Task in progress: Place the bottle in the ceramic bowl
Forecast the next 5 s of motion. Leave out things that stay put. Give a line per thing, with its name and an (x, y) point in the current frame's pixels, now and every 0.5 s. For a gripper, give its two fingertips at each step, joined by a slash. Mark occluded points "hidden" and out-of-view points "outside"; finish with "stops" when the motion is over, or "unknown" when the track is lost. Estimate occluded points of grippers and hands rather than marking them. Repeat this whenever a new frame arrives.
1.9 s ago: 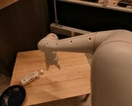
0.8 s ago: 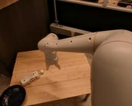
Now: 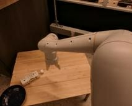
robot's right gripper: (47, 69)/(60, 67) (47, 68)/(60, 66) (48, 69)/(57, 62) (50, 67)/(56, 58) (48, 63)/(53, 54) (45, 59)/(43, 50) (42, 63)/(38, 54) (41, 67)/(38, 57) (41, 67)/(37, 57) (39, 69)/(35, 59) (39, 71)/(35, 62)

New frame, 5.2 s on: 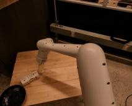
white labeled plastic bottle: (32, 78) (32, 78) (32, 78) (32, 78) (32, 78) (32, 78) (31, 78) (30, 76) (27, 74) (23, 79) (18, 86)
robot's right gripper: (40, 72)/(36, 63) (39, 74)/(35, 65) (39, 75)/(34, 67) (38, 77)/(33, 69) (37, 78)/(32, 70) (36, 79)/(32, 72) (34, 78)/(32, 74) (33, 76)/(33, 75) (31, 72)/(30, 71) (24, 76)/(23, 75) (16, 87)/(14, 86)

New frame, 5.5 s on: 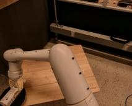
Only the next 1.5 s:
white labeled plastic bottle: (12, 94) (13, 95) (14, 96) (14, 97)
robot's right gripper: (16, 90)/(14, 90) (20, 94)/(10, 92) stops

